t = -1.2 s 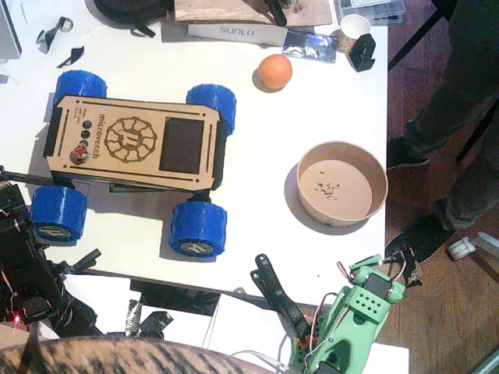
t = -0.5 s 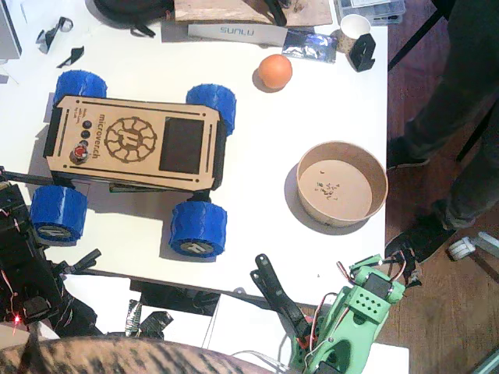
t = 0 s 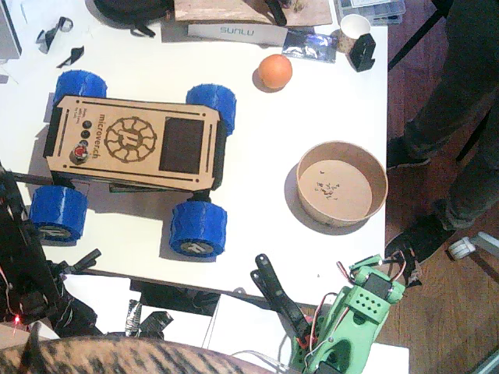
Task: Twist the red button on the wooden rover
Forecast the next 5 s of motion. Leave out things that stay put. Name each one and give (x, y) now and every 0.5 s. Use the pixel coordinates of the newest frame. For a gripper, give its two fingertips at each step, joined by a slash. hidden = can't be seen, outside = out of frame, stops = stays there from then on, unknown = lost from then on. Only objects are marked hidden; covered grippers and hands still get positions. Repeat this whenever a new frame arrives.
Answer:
left gripper: outside outside (51, 148)/(51, 139) (63, 142)/(63, 132) (74, 135)/(76, 126) (80, 133)/(81, 123) (80, 151)/(82, 138) (79, 158)/(83, 144) stops

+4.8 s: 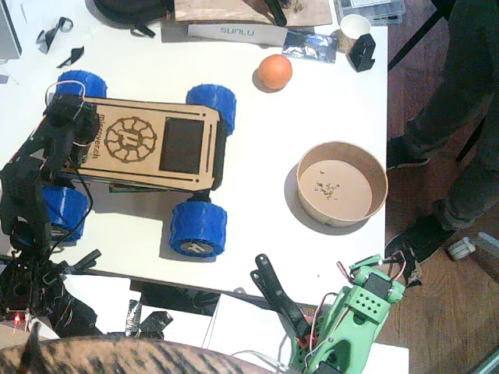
left gripper: (79, 159)/(83, 146) (77, 157)/(84, 147) (75, 155)/(86, 148) (75, 154)/(87, 149) (76, 151)/(88, 151) (76, 147)/(88, 153) (77, 146)/(89, 153) (101, 161)/(127, 178) (92, 158)/(111, 171) (48, 150)/(59, 148) outside

